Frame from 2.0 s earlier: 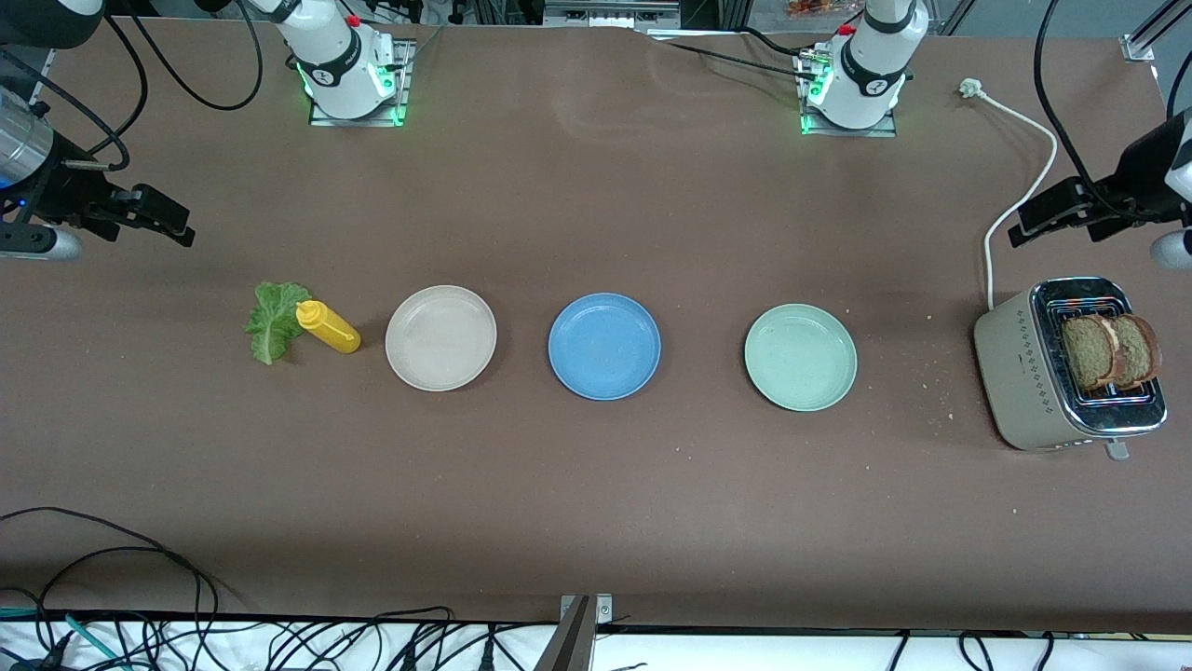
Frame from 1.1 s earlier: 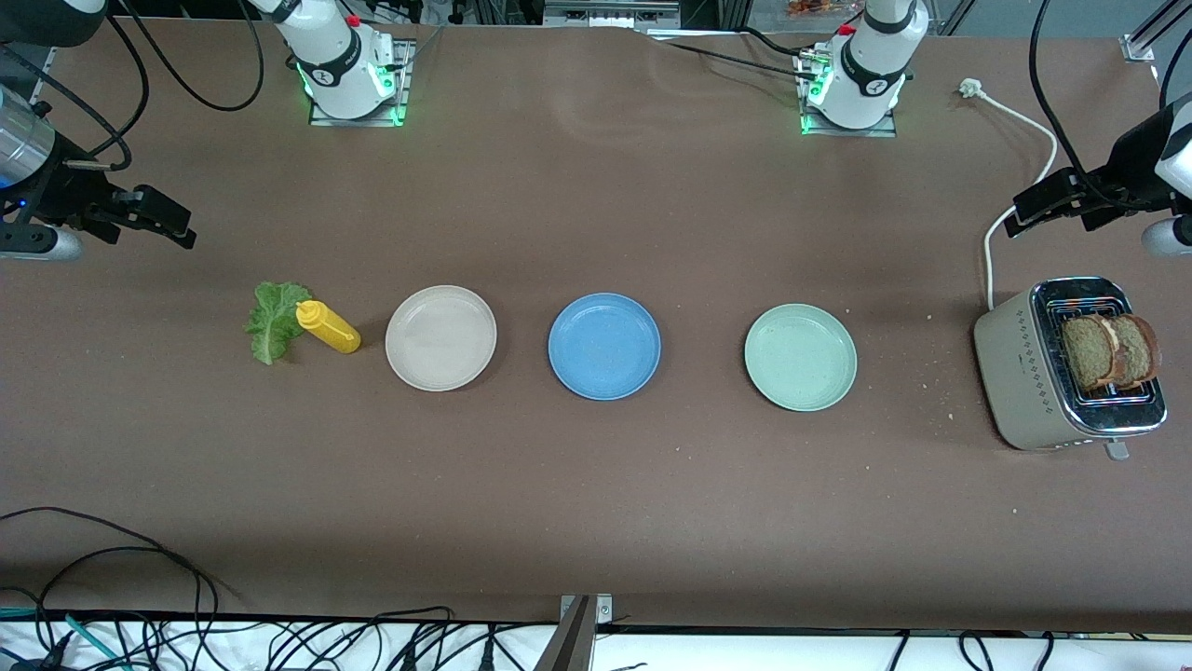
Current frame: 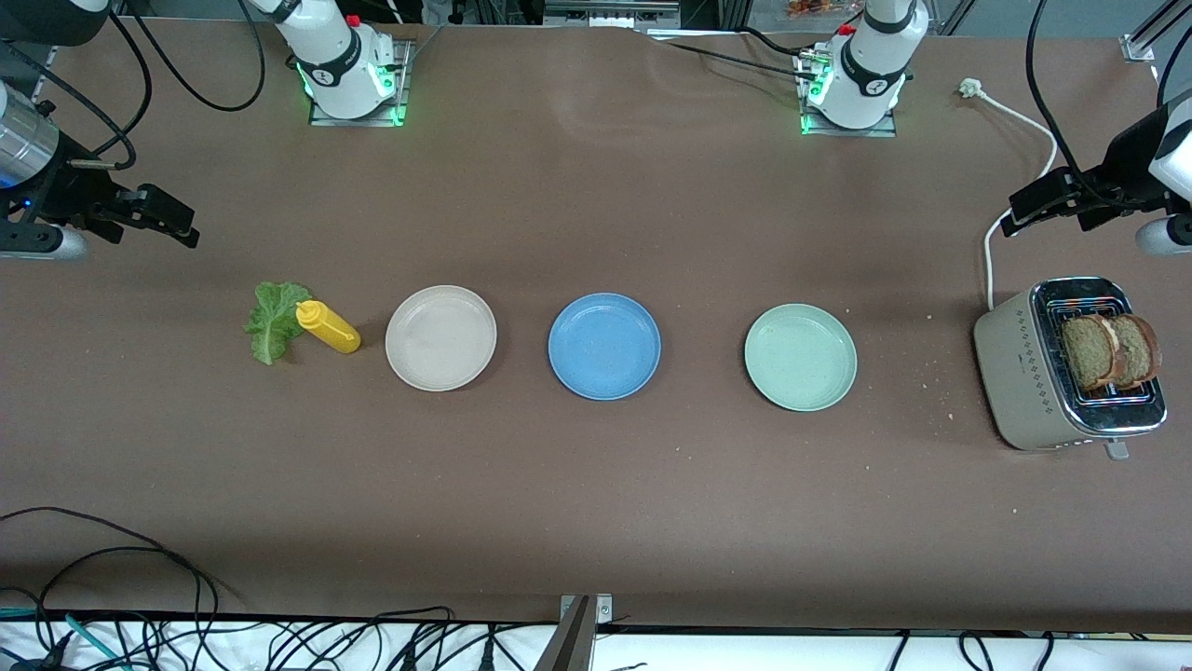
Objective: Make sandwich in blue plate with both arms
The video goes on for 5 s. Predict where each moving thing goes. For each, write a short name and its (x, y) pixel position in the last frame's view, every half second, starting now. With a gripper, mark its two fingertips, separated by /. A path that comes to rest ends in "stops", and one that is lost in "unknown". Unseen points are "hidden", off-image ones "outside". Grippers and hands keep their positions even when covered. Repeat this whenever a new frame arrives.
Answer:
robot's left gripper: (1006, 228)/(1077, 223) (1007, 228)/(1078, 223) (1009, 221)/(1081, 216) (1007, 221)/(1078, 216) (1010, 222)/(1081, 216) (1012, 222)/(1083, 216) (1017, 224)/(1089, 216) (1016, 224)/(1089, 216) (1044, 224)/(1116, 217) (1117, 226)/(1187, 218) (1130, 275)/outside

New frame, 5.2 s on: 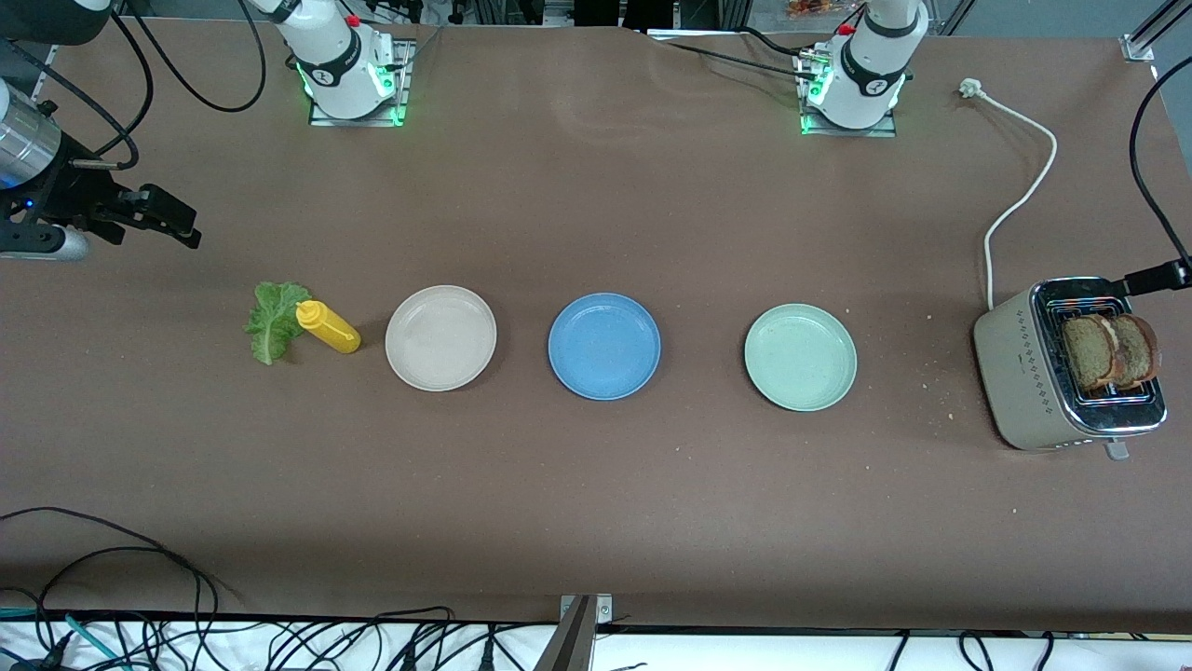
bread slice: (1082, 352) (1082, 352) (1082, 352) (1082, 352) (1085, 355) (1092, 358) (1111, 355) (1051, 359) (962, 365) (832, 371) (702, 378)
robot's left gripper: (1118, 289)/(1182, 276) (1103, 313)/(1155, 298) (1082, 320)/(1131, 307) (1074, 323)/(1117, 312) (1086, 319)/(1095, 317) (1104, 325)/(1110, 323) (1133, 315)/(1138, 314) (1091, 311)/(1096, 310) (974, 311)/(977, 309) (835, 319)/(837, 317) (689, 332)/(692, 330)

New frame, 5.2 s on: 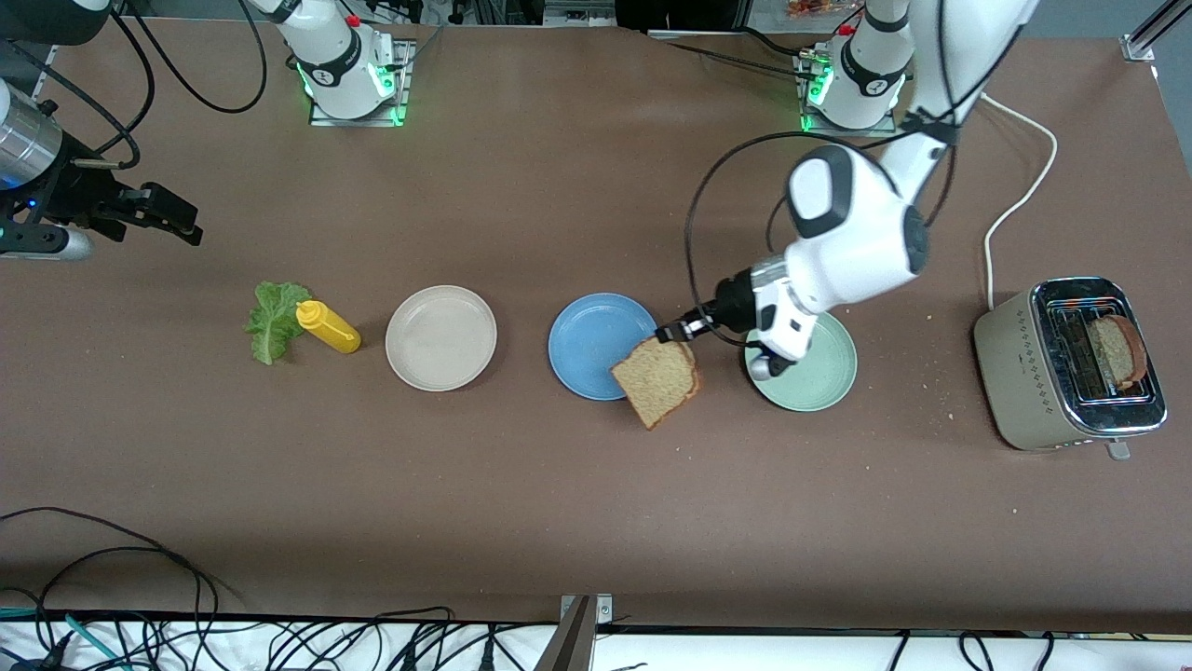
bread slice: (656, 380) (630, 369) (605, 359) (592, 351) (597, 349) stops
robot's left gripper: (654, 335)/(657, 333) (607, 329)/(610, 328) (594, 319)/(597, 318) (583, 308)/(586, 307) (584, 308)/(588, 306) (585, 316)/(611, 300) (606, 307)/(639, 285) (720, 311)/(761, 287) (864, 330)/(913, 301) (951, 326)/(1011, 305) (959, 327)/(1022, 308)
robot's right gripper: (125, 235)/(195, 238) (125, 234)/(194, 238) (126, 232)/(195, 236) (126, 232)/(195, 236) (135, 237)/(203, 241) (142, 242)/(209, 246) (151, 252)/(217, 256) (152, 274)/(217, 280) (186, 295)/(242, 294) (224, 311)/(274, 309) (246, 313)/(290, 312)

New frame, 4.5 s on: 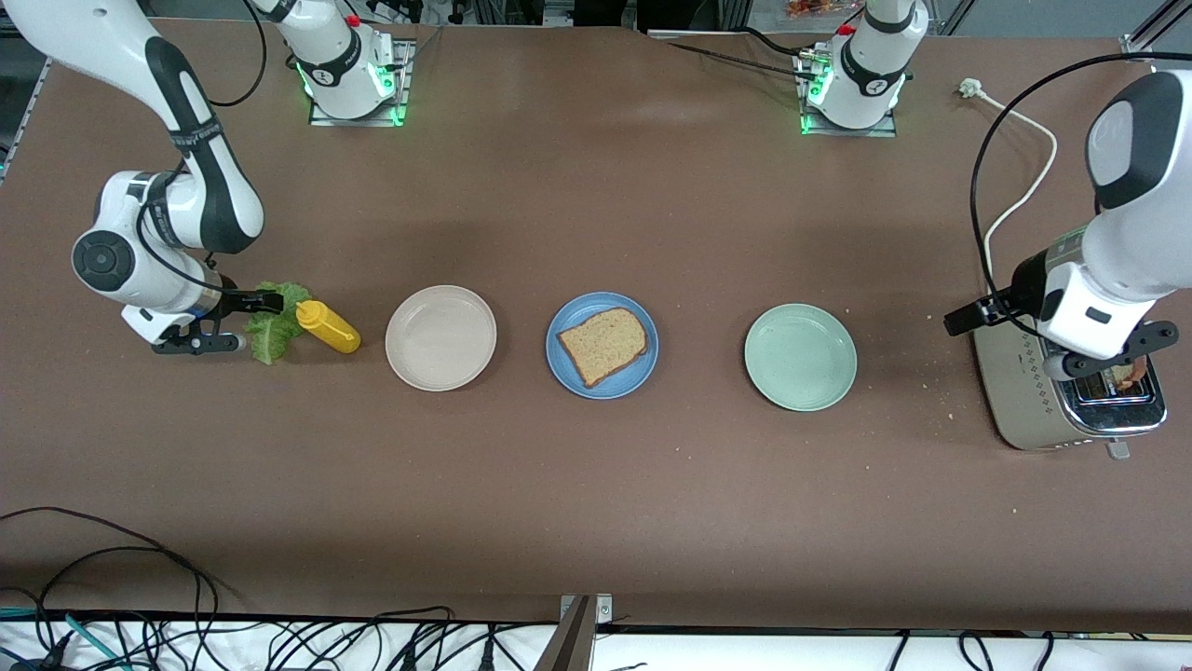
green lettuce leaf: (277, 321) (277, 317) (272, 320) (259, 327) (231, 329) (253, 318) (355, 301) (479, 300) (546, 328) (587, 341) (592, 338)
robot's right gripper: (223, 310)/(274, 309) (246, 313)/(290, 312) (259, 317)/(280, 316) (258, 324)/(263, 324) (225, 325)/(230, 324) (236, 314)/(241, 314) (345, 286)/(351, 286) (476, 295)/(481, 296) (557, 326)/(561, 328) (589, 338)/(592, 340) (587, 335)/(608, 347)

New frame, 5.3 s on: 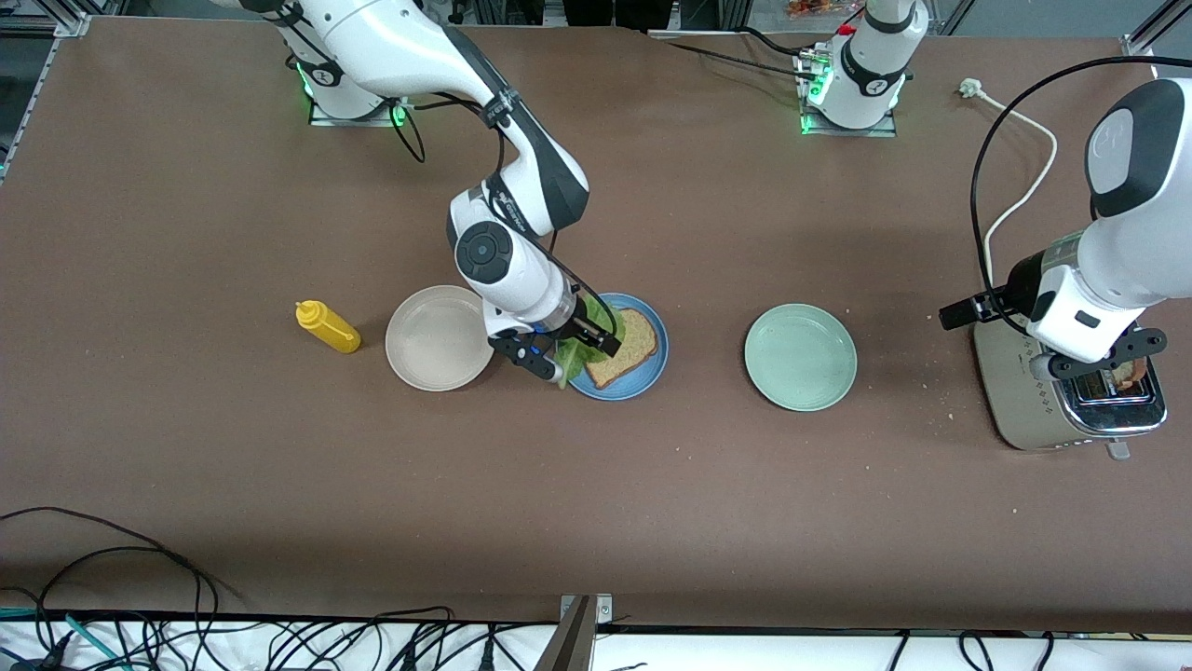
robot's right gripper: (571, 327)/(608, 348) (535, 309)/(582, 331) (415, 321)/(474, 331) (266, 330)/(335, 323) (203, 306)/(270, 293) (162, 272)/(233, 260) (151, 260)/(222, 254) (151, 262)/(219, 254) (170, 311)/(217, 285) (236, 342)/(258, 305) (272, 353)/(282, 306)

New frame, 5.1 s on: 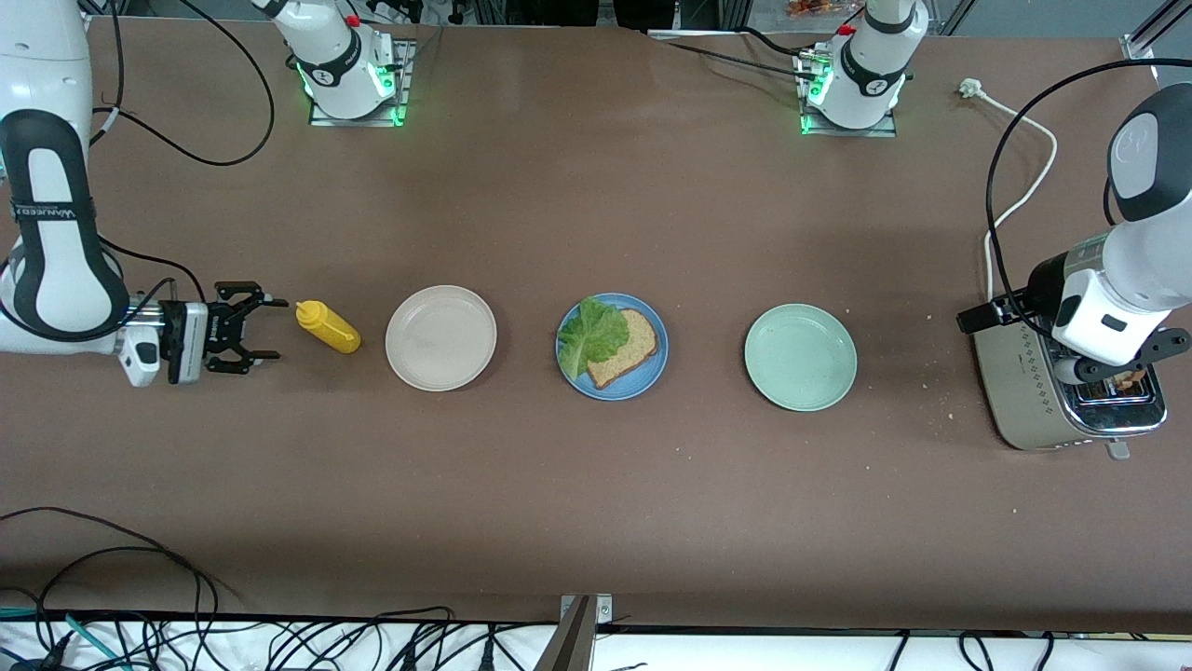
yellow mustard bottle: (328, 326) (328, 326) (328, 326) (333, 332) (341, 341) (406, 340) (456, 326) (474, 307) (451, 305) (427, 302) (380, 308)
robot's left gripper: (962, 323)/(1023, 303) (961, 323)/(1022, 303) (961, 323)/(1022, 304) (961, 323)/(1022, 304) (962, 324)/(1023, 304) (965, 323)/(1026, 304) (967, 323)/(1028, 305) (1002, 323)/(1064, 305) (1116, 308)/(1185, 292) (1127, 319)/(1189, 300) (1099, 326)/(1155, 308)
robot's right gripper: (279, 351)/(287, 304) (313, 347)/(311, 298) (328, 344)/(323, 295) (344, 331)/(342, 309) (344, 340)/(342, 326) (408, 337)/(408, 331) (465, 320)/(465, 314) (492, 312)/(493, 306) (487, 312)/(487, 306) (448, 305)/(448, 301) (378, 306)/(377, 302)

